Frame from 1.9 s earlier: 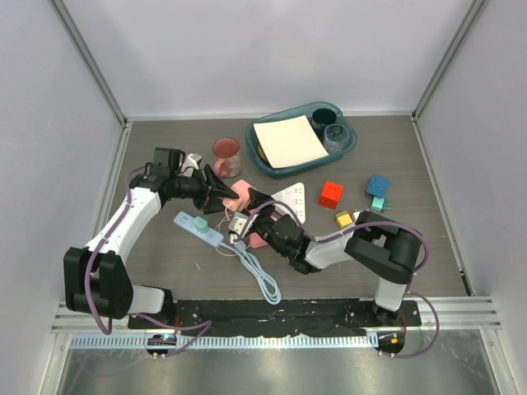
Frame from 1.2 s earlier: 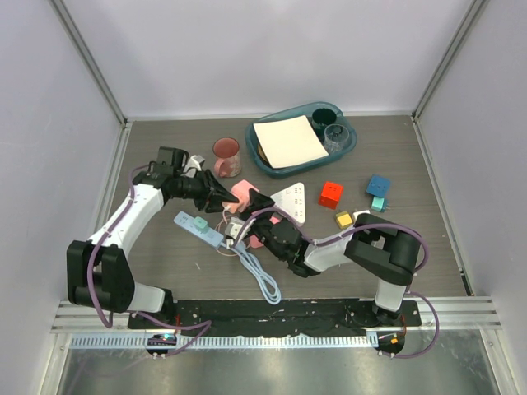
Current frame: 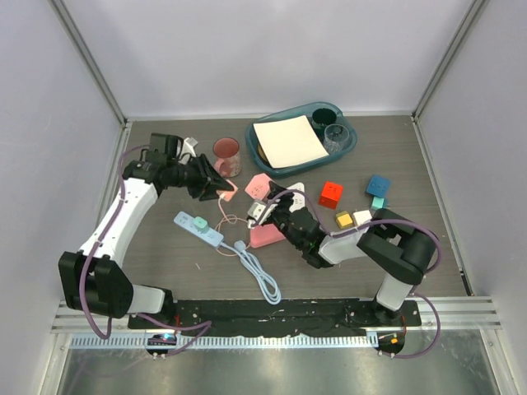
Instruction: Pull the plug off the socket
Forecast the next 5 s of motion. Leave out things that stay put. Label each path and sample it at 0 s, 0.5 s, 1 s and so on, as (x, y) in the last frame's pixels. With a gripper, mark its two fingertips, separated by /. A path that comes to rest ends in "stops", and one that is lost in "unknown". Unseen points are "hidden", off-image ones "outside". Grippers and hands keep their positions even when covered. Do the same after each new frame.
small pink charger plug with thin cable: (228, 191) (189, 181) (189, 187) stops
pink cube socket: (259, 186) (250, 186) (244, 191) (244, 193) hidden (242, 186) stops
robot's left gripper: (227, 193)/(232, 188) (185, 180)/(190, 175) (186, 191)/(195, 181) (165, 194)/(185, 175) (164, 209)/(183, 189) (184, 222)/(200, 202) (190, 234)/(201, 212) (194, 235)/(204, 215) (201, 229)/(206, 220) (199, 224)/(203, 218) (198, 224)/(203, 218)
robot's right gripper: (258, 197)/(269, 182) (249, 201)/(260, 186) (244, 203)/(254, 189) (244, 206)/(258, 187) (230, 199)/(246, 180) (214, 234)/(228, 220) (212, 245)/(225, 230) (213, 244)/(221, 234) (213, 245)/(221, 234) (208, 243)/(217, 233) (207, 242)/(216, 233)

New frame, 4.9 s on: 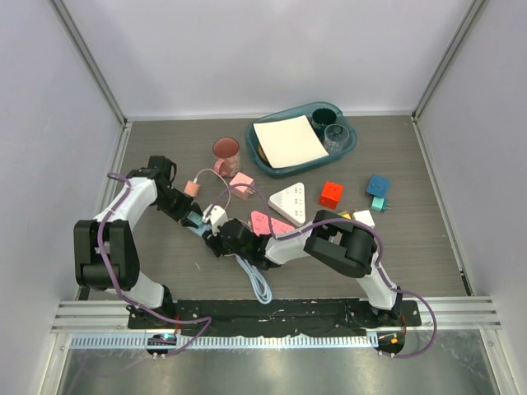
mint green plug: (195, 218) (198, 219) (199, 219) (197, 217) (193, 216) (191, 215) (192, 212) (187, 213) (189, 202) (172, 196) (162, 195)
light blue power strip: (197, 228) (201, 229) (202, 229) (199, 228) (196, 227) (194, 227) (193, 226) (190, 226) (186, 222) (190, 225) (192, 228)
robot's left gripper: (198, 224)/(203, 218) (203, 225)/(207, 218) (204, 226)/(208, 219) (202, 224)/(207, 218) (196, 221)/(201, 215) (195, 221)/(200, 215) (193, 219)/(199, 214) (190, 218)/(195, 213) (191, 207)/(196, 202) (163, 198)/(167, 192) (162, 200)/(166, 194)
robot's right gripper: (208, 242)/(216, 233) (209, 247)/(223, 232) (206, 242)/(218, 228) (205, 237)/(214, 228) (199, 235)/(209, 228) (197, 235)/(207, 228) (195, 234)/(205, 227) (194, 234)/(204, 227) (193, 235)/(202, 228) (196, 239)/(205, 232) (208, 246)/(228, 231)

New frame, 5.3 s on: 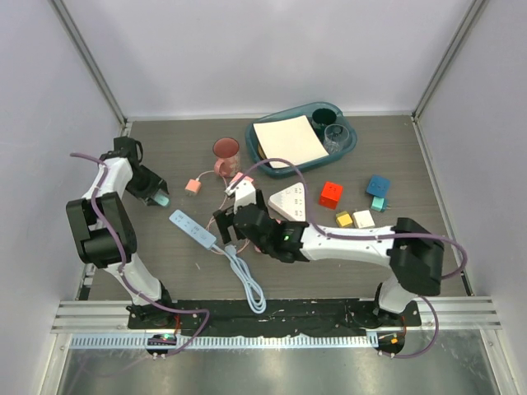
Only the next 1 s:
robot's left gripper: (158, 203)/(166, 194) (157, 191)/(178, 174) (215, 189)/(239, 189)
robot's right gripper: (220, 224)/(246, 209) (255, 207)/(286, 200) (313, 202)/(344, 203)

